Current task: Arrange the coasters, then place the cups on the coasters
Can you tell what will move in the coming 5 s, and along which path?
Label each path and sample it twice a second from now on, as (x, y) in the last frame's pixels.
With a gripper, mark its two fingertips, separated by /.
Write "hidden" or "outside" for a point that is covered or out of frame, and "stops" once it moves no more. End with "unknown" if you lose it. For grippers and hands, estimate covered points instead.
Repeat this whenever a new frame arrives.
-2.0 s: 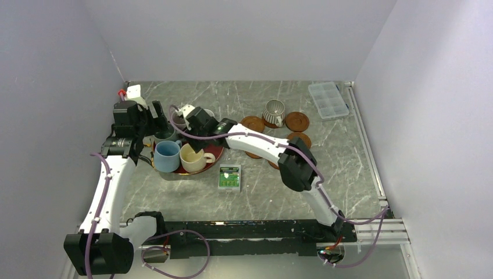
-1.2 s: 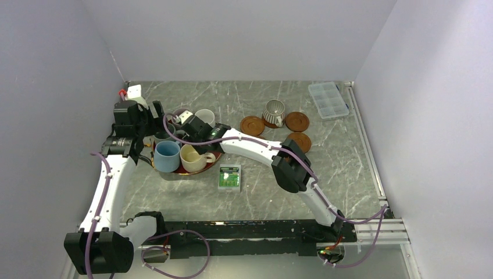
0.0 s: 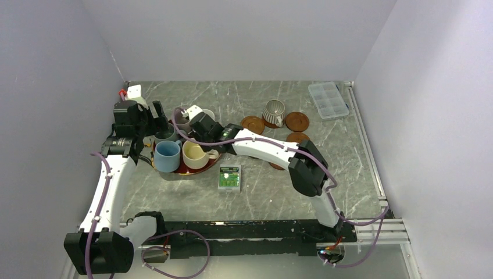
cream mug: (198, 154) (217, 139) (248, 121) (251, 120) stops
robot's right gripper: (203, 143)/(204, 142) (224, 126)/(226, 126) (256, 112)/(257, 112) (258, 113)/(259, 112) (260, 112)/(261, 111) (261, 114)/(262, 113) (262, 113)/(263, 112) (262, 113)/(263, 113) (261, 112)/(262, 111) (258, 109)/(263, 108) (256, 108)/(264, 106)

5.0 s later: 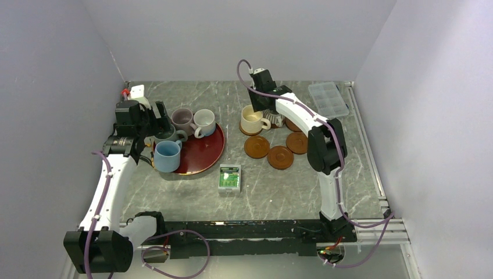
blue mug: (167, 156) (167, 156) (167, 156) (167, 156) (167, 156) (168, 156) (168, 156) (168, 156) (171, 157) (182, 156) (206, 151)
robot's left gripper: (148, 124)/(170, 119) (145, 127)/(167, 121) (143, 152)/(163, 142) (145, 166)/(162, 157) (148, 169)/(162, 161) (147, 156)/(163, 147) (149, 158)/(162, 151) (153, 158)/(160, 155) (156, 160)/(156, 160) (167, 153)/(167, 153) (191, 149)/(191, 149)
robot's right gripper: (256, 108)/(264, 105) (262, 102)/(273, 100) (277, 117)/(289, 116) (280, 122)/(292, 121) (279, 123)/(291, 122) (279, 123)/(290, 122) (278, 123)/(290, 123) (278, 123)/(289, 123) (278, 123)/(289, 123) (273, 122)/(285, 123) (239, 139)/(251, 137)

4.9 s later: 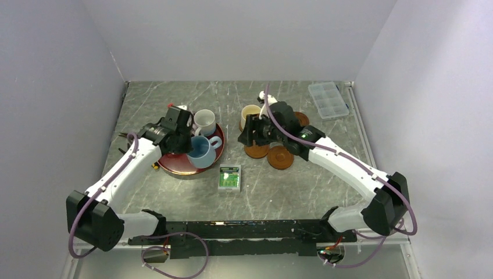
blue mug: (203, 152) (230, 144) (248, 142) (253, 143) (255, 144) stops
robot's left gripper: (188, 150)/(188, 150) (217, 140)/(217, 140) (237, 135)/(237, 135) (244, 137)/(244, 137) (244, 140)/(244, 140) (245, 140)/(246, 140) (246, 139)/(246, 139) (247, 138)/(247, 138) (246, 138)/(248, 139) (246, 136)/(251, 136) (241, 131)/(256, 132)
robot's right gripper: (240, 138)/(252, 136) (264, 126)/(281, 127) (297, 126)/(316, 130) (299, 127)/(317, 131) (299, 126)/(317, 130) (299, 127)/(316, 131) (299, 128)/(316, 131) (299, 128)/(317, 132) (299, 128)/(317, 132) (298, 128)/(316, 132) (287, 131)/(302, 135)

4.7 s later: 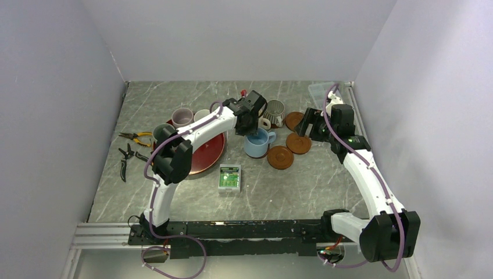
robot's left gripper: (245, 135)/(253, 135) (235, 126)/(253, 128) (200, 127)/(219, 126) (189, 131)/(207, 129) (186, 132)/(203, 130) (186, 120)/(202, 120) (195, 115)/(206, 115) (194, 119)/(204, 119) (194, 122)/(204, 121) (195, 121)/(203, 121) (198, 121)/(198, 121)
robot's right gripper: (295, 128)/(313, 131) (279, 135)/(291, 139) (264, 139)/(277, 143) (261, 134)/(273, 138) (260, 133)/(272, 136) (265, 128)/(279, 131) (270, 128)/(284, 130) (270, 131)/(284, 133) stops

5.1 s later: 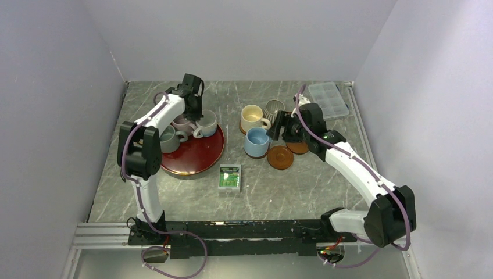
white and pale blue mug: (206, 123) (210, 124) (213, 145) (216, 146) (218, 143) (248, 109) (303, 109) (302, 112) (299, 114) stops
robot's left gripper: (198, 120)/(198, 120) (202, 120)/(202, 120) (205, 141)/(205, 141) (208, 140)/(208, 140) (197, 131)/(212, 133) (175, 117)/(197, 118) stops
robot's right gripper: (267, 133)/(282, 134) (237, 124)/(253, 122) (220, 137)/(234, 134) (224, 141)/(226, 140) (229, 137)/(231, 137) (260, 107)/(262, 107) (318, 107)/(320, 107) (311, 108)/(313, 108) (307, 111)/(309, 111) stops

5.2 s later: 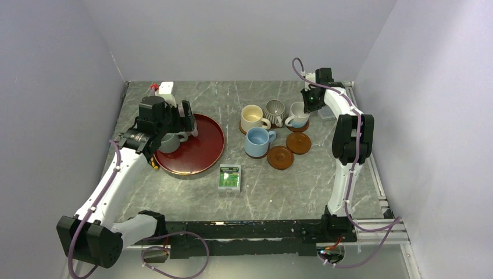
dark grey-green mug: (168, 138) (168, 138) (168, 138) (168, 138) (168, 138) (168, 138) (169, 141) (177, 141) (194, 139) (209, 144) (210, 146)
robot's left gripper: (173, 119)/(194, 119) (174, 119)/(194, 119) (175, 120)/(196, 121) (162, 125)/(182, 121) (148, 136)/(162, 127) (152, 142)/(162, 134) (158, 144)/(161, 142) (163, 144)/(163, 144) (184, 133)/(184, 133) (197, 136)/(197, 136) (199, 139)/(199, 139)
robot's right gripper: (306, 112)/(307, 112) (303, 113)/(311, 110) (303, 111)/(316, 107) (308, 95)/(325, 92) (305, 102)/(322, 101) (307, 103)/(324, 101) (306, 103)/(323, 102) (302, 106)/(318, 106) (255, 124)/(268, 121) (218, 134)/(231, 129) (212, 138)/(221, 134)

